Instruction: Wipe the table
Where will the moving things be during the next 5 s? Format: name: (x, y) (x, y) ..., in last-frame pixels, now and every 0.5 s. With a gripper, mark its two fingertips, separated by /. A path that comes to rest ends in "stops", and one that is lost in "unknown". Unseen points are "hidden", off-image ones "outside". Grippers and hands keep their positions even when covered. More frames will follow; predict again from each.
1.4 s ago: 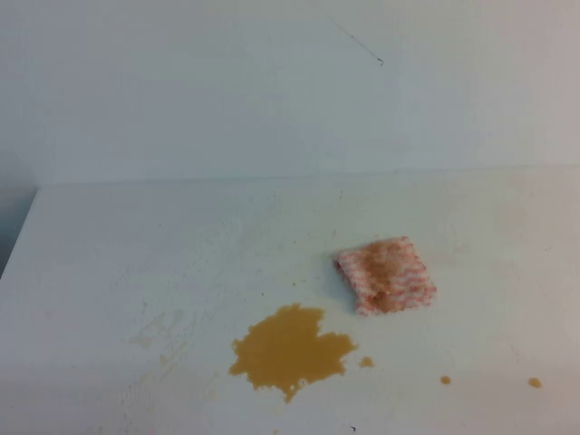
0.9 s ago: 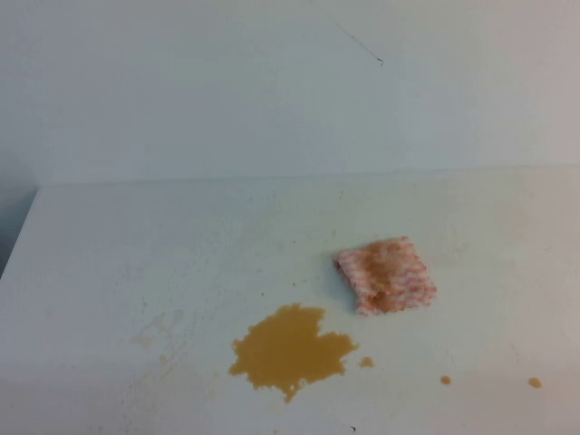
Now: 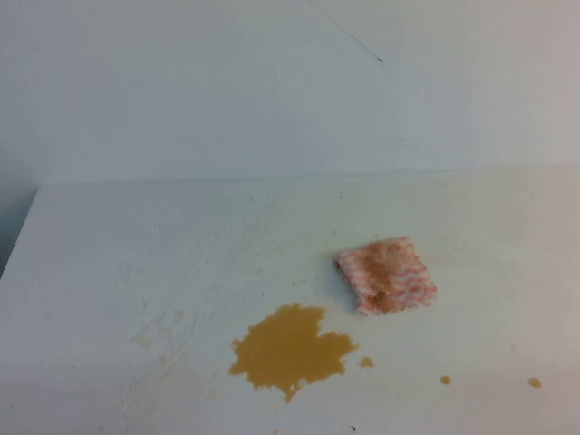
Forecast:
pink and white striped cloth: (385, 276) (385, 276) (385, 276) (385, 276) (385, 276) (385, 276) (385, 277) (386, 278) (386, 278) (391, 316) (339, 357)
black robot gripper: outside outside outside outside outside outside outside outside (360, 296)/(342, 282) (373, 328)/(351, 310) (318, 371)/(295, 349)

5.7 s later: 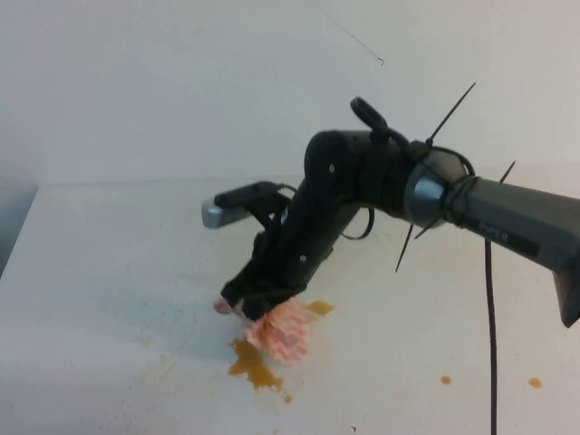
pink and white striped cloth: (273, 325) (298, 316) (323, 307) (310, 295) (241, 279) (267, 309) (360, 254) (350, 187) (335, 130) (353, 109) (430, 189)
black robot gripper: (252, 317)/(232, 302) (283, 313)/(269, 299) (315, 308)/(307, 297) (307, 297)/(302, 286) (240, 274)/(235, 264) (267, 310)/(264, 300) (360, 256)/(357, 247) (354, 183)/(347, 172) (339, 124)/(329, 111) (352, 108)/(341, 94) (417, 201)/(409, 188)

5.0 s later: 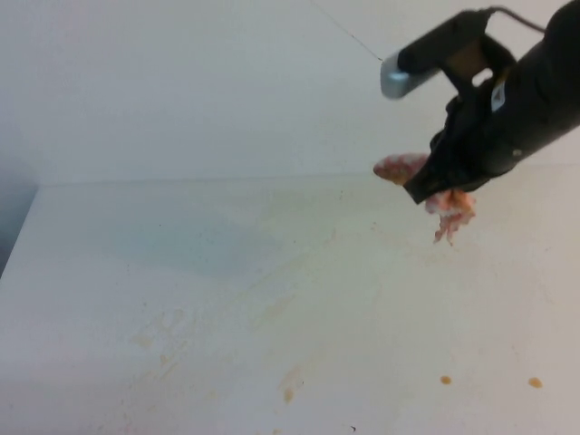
pink and white striped cloth: (430, 189) (423, 263) (406, 328) stops
black robot gripper: (417, 201)/(409, 188) (402, 264)/(395, 251) (449, 266)/(436, 248) outside outside outside outside outside outside outside outside

